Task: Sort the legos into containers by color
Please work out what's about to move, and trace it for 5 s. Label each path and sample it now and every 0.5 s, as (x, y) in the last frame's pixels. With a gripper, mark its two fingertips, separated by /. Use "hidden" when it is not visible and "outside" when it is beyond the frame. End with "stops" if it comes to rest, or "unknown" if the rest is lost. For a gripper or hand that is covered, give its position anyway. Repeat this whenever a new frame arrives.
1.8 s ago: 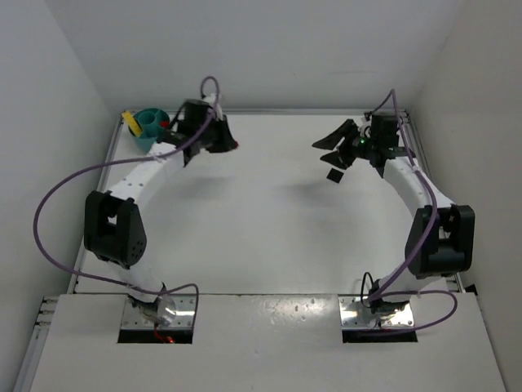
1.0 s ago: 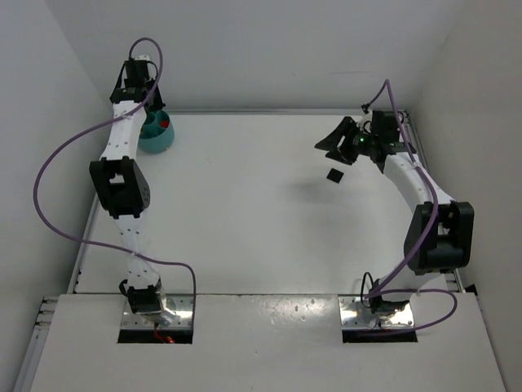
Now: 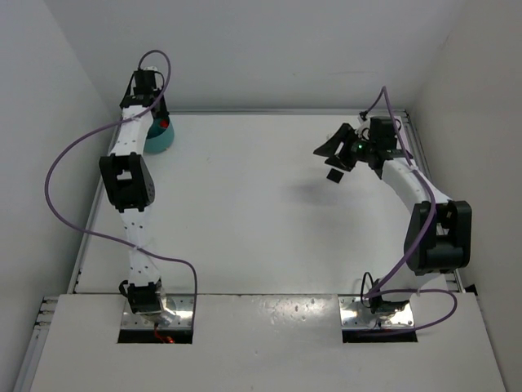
robot's left gripper: (154, 115)/(161, 114) (178, 100)/(205, 104) (189, 116)/(215, 124) (143, 110)/(161, 110) (127, 108)/(138, 108) (129, 120)/(142, 119) (138, 124)/(157, 124) (141, 136)/(164, 135) (152, 116)/(177, 118) (158, 130)/(180, 127) (152, 133)/(174, 129)
robot's right gripper: (316, 152)/(325, 160) (329, 160)/(342, 160) (339, 159)/(354, 155) (333, 174)/(346, 171) (331, 172)/(343, 170) (330, 176)/(342, 174) (328, 179)/(340, 177) (340, 154)/(354, 149) (343, 162)/(367, 151) (339, 168)/(362, 159) (340, 164)/(363, 155)

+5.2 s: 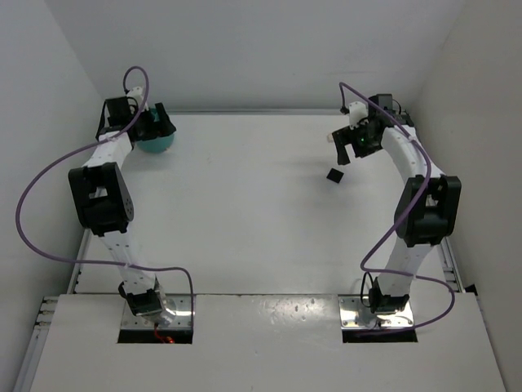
long yellow lego: hidden hidden (132, 123) hidden hidden hidden hidden hidden (138, 135) (138, 135) (143, 136)
robot's left gripper: (151, 132)/(173, 128) (145, 135)/(166, 130) (127, 119)/(150, 115) (141, 129)/(161, 125) (145, 133)/(164, 129) (139, 130)/(160, 126) (146, 131)/(165, 128) (152, 127)/(170, 124) (132, 111)/(154, 108) (129, 112)/(151, 108) (138, 123)/(157, 117)

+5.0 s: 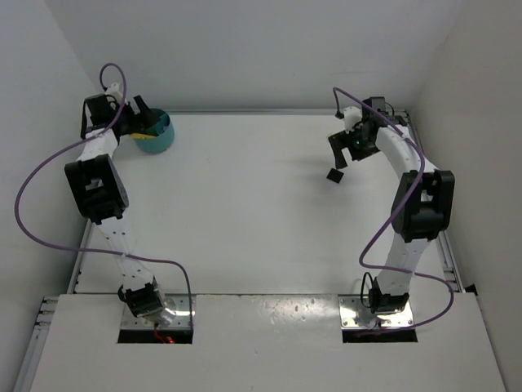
long yellow lego: (143, 136) (152, 135) (163, 129) (165, 126) (166, 125) (166, 125) (166, 125) hidden hidden hidden hidden
robot's left gripper: (138, 123)/(157, 117) (144, 129)/(161, 123) (148, 126)/(164, 121) (146, 126)/(164, 122) (171, 107)/(195, 114) (186, 108)/(209, 116) (176, 115)/(198, 120) (174, 119)/(196, 123) (173, 120)/(195, 123) (171, 122)/(193, 125) (180, 142)/(198, 144)
robot's right gripper: (338, 167)/(360, 157) (337, 167)/(359, 157) (336, 169)/(358, 159) (335, 169)/(357, 159) (352, 179)/(369, 173) (339, 145)/(358, 137) (337, 146)/(352, 132) (325, 147)/(343, 138) (329, 139)/(345, 138) (332, 139)/(343, 138) (317, 151)/(326, 150)

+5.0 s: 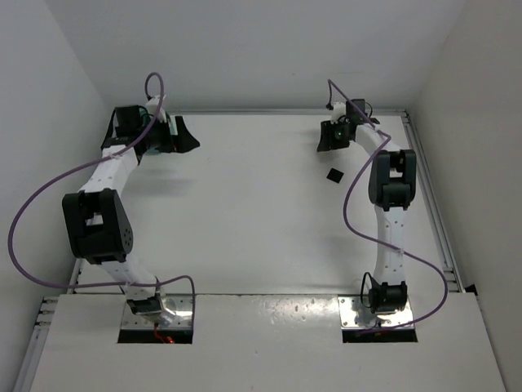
robot's left gripper: (179, 141)/(198, 143) (217, 150)/(233, 158) (246, 157)/(258, 167) (259, 143)/(273, 155) (268, 146)/(274, 151) (238, 146)/(245, 149) (159, 123)/(169, 122) (149, 121)/(158, 119) (139, 109)/(148, 107) (141, 110)/(149, 108) (137, 112)/(150, 110)
robot's right gripper: (320, 149)/(329, 148) (279, 146)/(283, 149) (270, 145)/(272, 149) (270, 148)/(273, 153) (267, 148)/(270, 153) (281, 143)/(287, 156) (322, 152)/(344, 149) (334, 169)/(358, 162) (336, 168)/(360, 161) (336, 170)/(360, 162) (340, 172)/(363, 163)

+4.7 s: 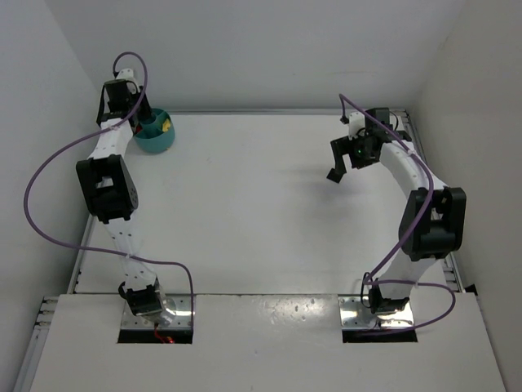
black square lego: (335, 176) (335, 176) (335, 176) (335, 176) (335, 176) (335, 176) (335, 176) (332, 176) (305, 183) (278, 175) (265, 170)
robot's left gripper: (140, 111)/(149, 110) (133, 111)/(152, 107) (148, 90)/(172, 90) (161, 85)/(184, 87) (162, 93)/(185, 93) (163, 96)/(184, 95) (163, 96)/(184, 95) (170, 113)/(191, 113) (206, 144)/(219, 140) (241, 163)/(248, 158) (251, 168)/(255, 164)
robot's right gripper: (338, 170)/(361, 163) (343, 173)/(364, 164) (345, 184)/(363, 171) (336, 175)/(353, 160) (330, 184)/(346, 170) (330, 184)/(342, 173) (330, 185)/(340, 175) (331, 185)/(338, 178) (307, 191)/(312, 184) (279, 180)/(284, 172) (262, 172)/(267, 164)

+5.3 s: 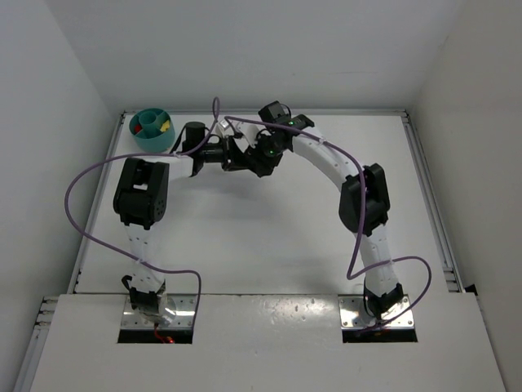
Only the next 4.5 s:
black square lego: (256, 167) (215, 140) (172, 129) (139, 126) (142, 125) (145, 125) (146, 129) (148, 132) stops
robot's left gripper: (254, 166)/(255, 165) (225, 153)/(225, 153) (163, 126)/(163, 126) (138, 122)/(138, 122) (137, 116)/(138, 116) (144, 126)/(144, 126) (145, 128)/(145, 128) (144, 126)/(148, 133) (141, 83)/(161, 103) (184, 141)/(206, 146)
robot's right gripper: (260, 173)/(265, 164) (273, 167)/(288, 152) (286, 164)/(303, 151) (285, 167)/(302, 154) (285, 168)/(301, 156) (284, 169)/(300, 156) (285, 169)/(301, 156) (285, 171)/(303, 156) (289, 173)/(308, 158) (331, 165)/(354, 154)

